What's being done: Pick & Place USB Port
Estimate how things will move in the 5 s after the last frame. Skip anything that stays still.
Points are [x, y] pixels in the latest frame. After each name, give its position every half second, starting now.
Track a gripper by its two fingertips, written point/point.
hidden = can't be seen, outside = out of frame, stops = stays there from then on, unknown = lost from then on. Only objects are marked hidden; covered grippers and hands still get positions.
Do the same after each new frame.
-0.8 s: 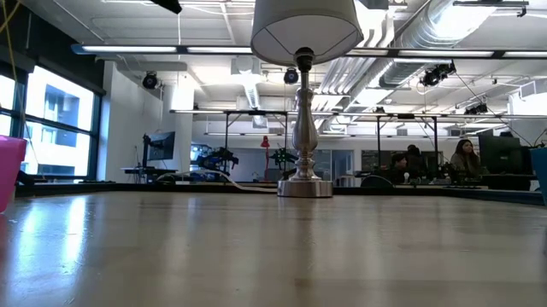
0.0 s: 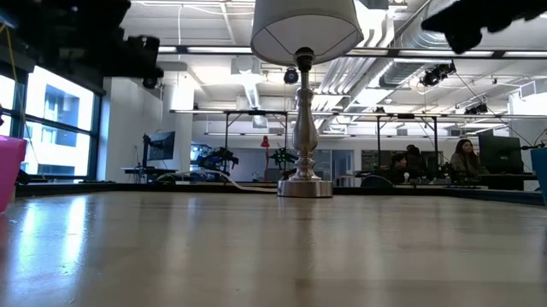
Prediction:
robot's left gripper: [161, 70]/[161, 70] [149, 102]/[149, 102] [136, 109]/[136, 109] [140, 116]/[140, 116] [147, 140]/[147, 140] [145, 127]/[145, 127] [141, 74]/[141, 74] [141, 78]/[141, 78] [140, 78]/[140, 78] [129, 69]/[129, 69] [129, 69]/[129, 69]
robot's right gripper: [424, 18]/[424, 18] [410, 69]/[410, 69] [414, 98]/[414, 98] [416, 109]/[416, 109] [415, 114]/[415, 114] [416, 96]/[416, 96] [426, 47]/[426, 47] [437, 23]/[437, 23] [436, 28]/[436, 28] [435, 29]/[435, 29] [432, 52]/[432, 52]

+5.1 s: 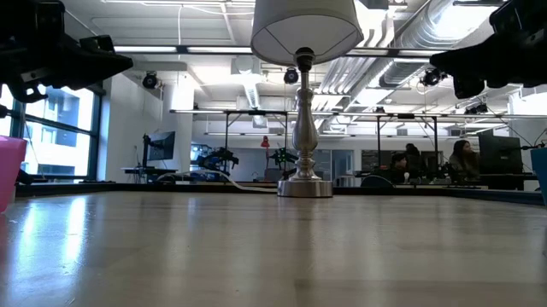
robot's left gripper: [129, 69]/[129, 69] [129, 69]/[129, 69] [129, 69]/[129, 69] [129, 69]/[129, 69] [123, 69]/[123, 69] [104, 59]/[104, 59] stops
robot's right gripper: [432, 58]/[432, 58] [432, 60]/[432, 60] [432, 68]/[432, 68] stops

